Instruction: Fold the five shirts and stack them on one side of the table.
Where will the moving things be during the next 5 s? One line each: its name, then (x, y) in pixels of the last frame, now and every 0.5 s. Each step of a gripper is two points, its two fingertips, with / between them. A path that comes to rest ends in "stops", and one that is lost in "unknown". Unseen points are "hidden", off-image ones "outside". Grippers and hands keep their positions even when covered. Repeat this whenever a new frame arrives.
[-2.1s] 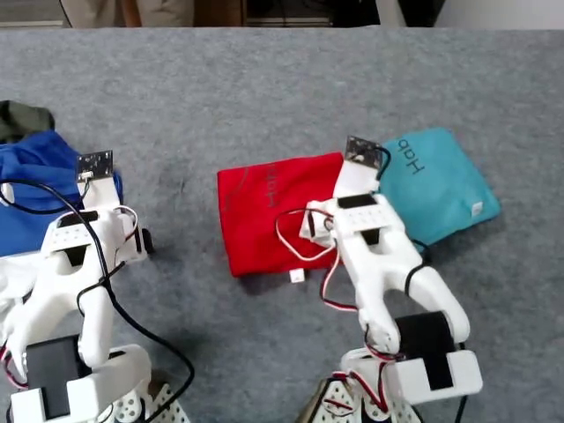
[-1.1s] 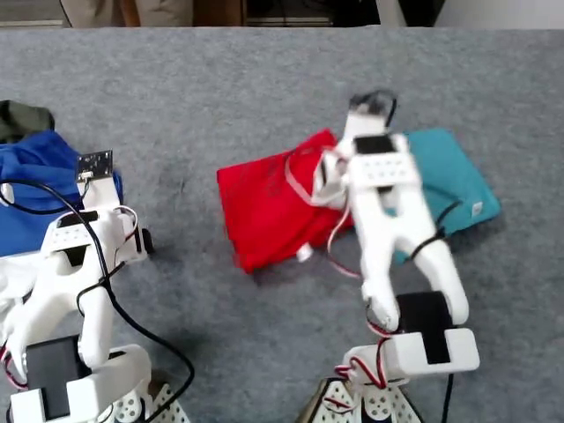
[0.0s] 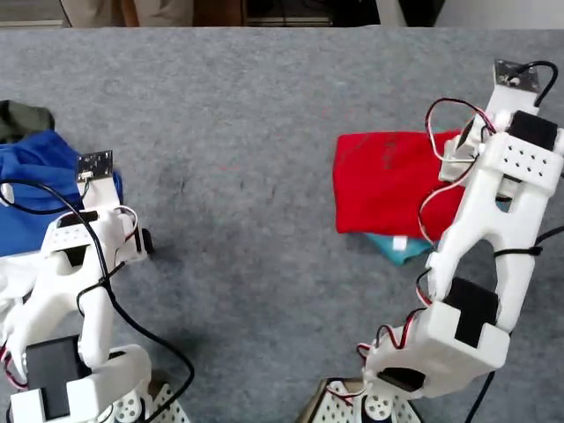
royal blue shirt: (55, 194) (56, 194) (58, 191) (58, 180) (81, 184) (145, 213) (197, 237) (197, 237) (199, 238) (214, 236) (226, 234)
dark olive shirt: (19, 125) (19, 125) (19, 125) (19, 125) hidden hidden (134, 152) (133, 151) (122, 154) (82, 175) (42, 199)
white shirt: (31, 273) (31, 273) (33, 266) (36, 257) (37, 256) (36, 251) (35, 247) (33, 247) (31, 247) (30, 247) (27, 246)
left gripper: (150, 251)/(110, 256) (112, 231)/(74, 243) (43, 200)/(18, 217) (30, 172)/(21, 177) (52, 136)/(37, 144) (89, 145)/(61, 162) (116, 151)/(77, 175) (101, 150)/(69, 170) (88, 166)/(70, 173) outside outside
right gripper: (460, 176)/(471, 180) (455, 160)/(483, 170) (434, 152)/(461, 160) (425, 150)/(451, 156) (408, 152)/(435, 157) (366, 159)/(393, 160) (314, 175)/(340, 171) (239, 223)/(262, 213) (254, 239)/(266, 232) (280, 220)/(291, 215) (301, 205)/(311, 202)

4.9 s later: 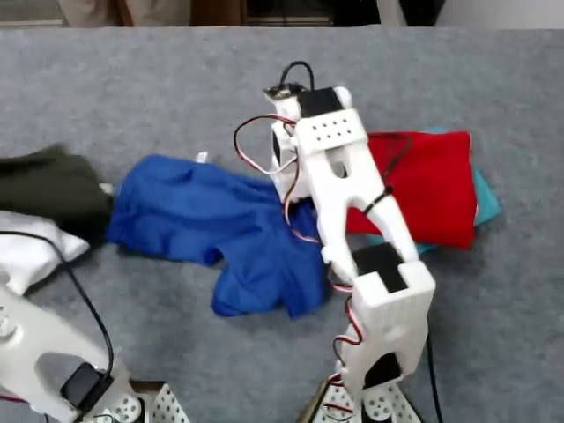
royal blue shirt: (226, 234) (226, 234) (227, 232) (227, 232) (226, 232) (225, 231) (223, 228) (220, 224) stops
dark olive shirt: (49, 192) (14, 225) (31, 241) stops
left gripper: outside outside outside outside outside outside (12, 295)/(2, 330) (14, 292)/(2, 328) (30, 273)/(8, 312) (87, 249)/(45, 277) (134, 233)/(92, 245)
right gripper: (301, 204)/(311, 202) (300, 207)/(309, 204) (293, 215)/(315, 206) (282, 209)/(308, 199) (290, 251)/(312, 239) (292, 261)/(308, 252) (275, 233)/(285, 229) (254, 197)/(265, 192) (254, 165)/(271, 159) (302, 149)/(327, 142) (339, 170)/(364, 165)

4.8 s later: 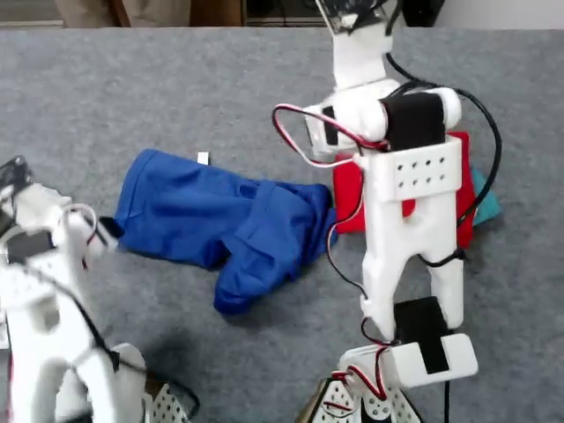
royal blue shirt: (220, 223) (221, 223) (200, 221) (178, 220) (157, 219) (168, 219) (169, 219) (169, 219) (169, 209) (176, 191) (179, 192)
left gripper: (122, 231)/(79, 249) (152, 236)/(110, 240) (108, 224)/(78, 227) (65, 211)/(45, 215) (21, 199)/(12, 203) (47, 205)/(38, 209) (46, 206)/(37, 210) (41, 205)/(32, 209) stops
right gripper: (344, 154)/(370, 150) (331, 194)/(356, 189) (306, 203)/(326, 197) (280, 211)/(296, 206) (254, 220)/(266, 215) (261, 185)/(278, 179) (233, 220)/(253, 208) (231, 254)/(244, 245) (253, 228)/(262, 221) (287, 178)/(296, 172) (297, 160)/(310, 152)

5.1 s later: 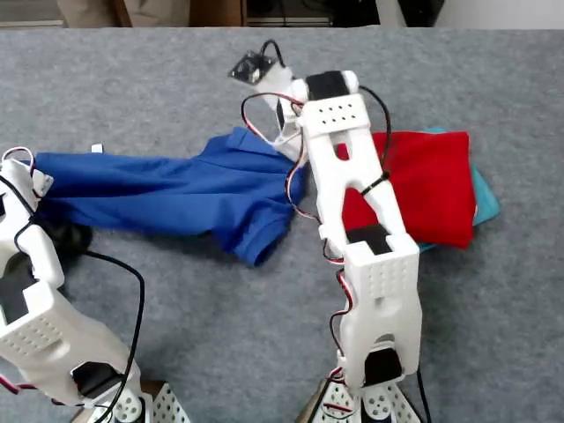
right gripper: (298, 159)/(311, 150) (250, 163)/(269, 147) (240, 176)/(256, 162) (248, 160)/(258, 152) (269, 143)/(279, 136) (255, 150)/(266, 142) (240, 173)/(255, 162) (231, 211)/(249, 198) (237, 238)/(252, 226) (241, 247)/(254, 238) (245, 232)/(256, 223)

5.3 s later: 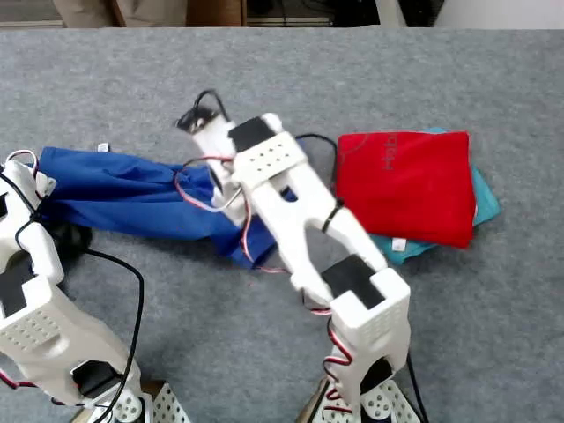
left gripper: (43, 207)/(34, 211) (43, 207)/(34, 211) (43, 207)/(34, 211) (43, 207)/(34, 211) (43, 207)/(34, 211) (43, 207)/(34, 211) (45, 206)/(36, 210) (41, 197)/(32, 200) (41, 172)/(17, 186) (91, 142)/(48, 154) (127, 131)/(87, 146)
right gripper: (247, 222)/(257, 215) (252, 204)/(263, 197) (254, 201)/(264, 195) (258, 194)/(269, 189) (263, 188)/(273, 183) (266, 182)/(277, 179) (266, 180)/(277, 176) (284, 161)/(296, 155) (311, 211)/(327, 199) (315, 278)/(331, 260) (305, 301)/(321, 281)

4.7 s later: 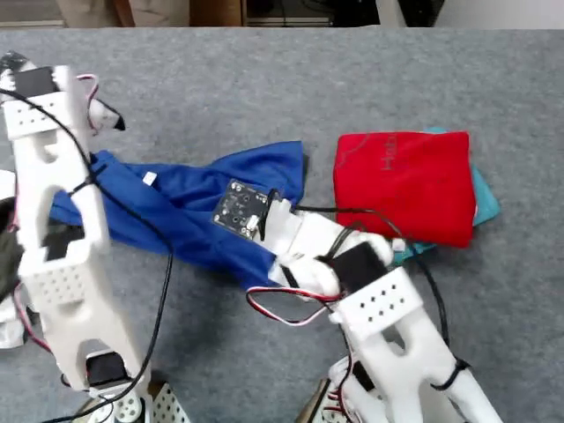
royal blue shirt: (175, 209) (175, 209) (175, 209) (175, 209) (175, 209) (174, 209) (172, 208) (171, 207) (171, 207) (175, 199) (195, 157)
left gripper: (124, 130)/(75, 137) (130, 132)/(95, 152) (120, 146)/(97, 156) (114, 157)/(99, 160) (111, 163)/(100, 163) (106, 164)/(98, 163) (101, 161)/(93, 161) (97, 159)/(89, 160) (97, 160)/(89, 160) (97, 160)/(89, 160) outside
right gripper: (310, 295)/(326, 276) (301, 304)/(317, 285) (301, 304)/(317, 285) (301, 304)/(317, 285) (301, 304)/(317, 285) (301, 304)/(317, 285) (301, 304)/(317, 285) (301, 304)/(317, 285) (302, 303)/(318, 284) (312, 273)/(328, 255) (349, 137)/(367, 128)

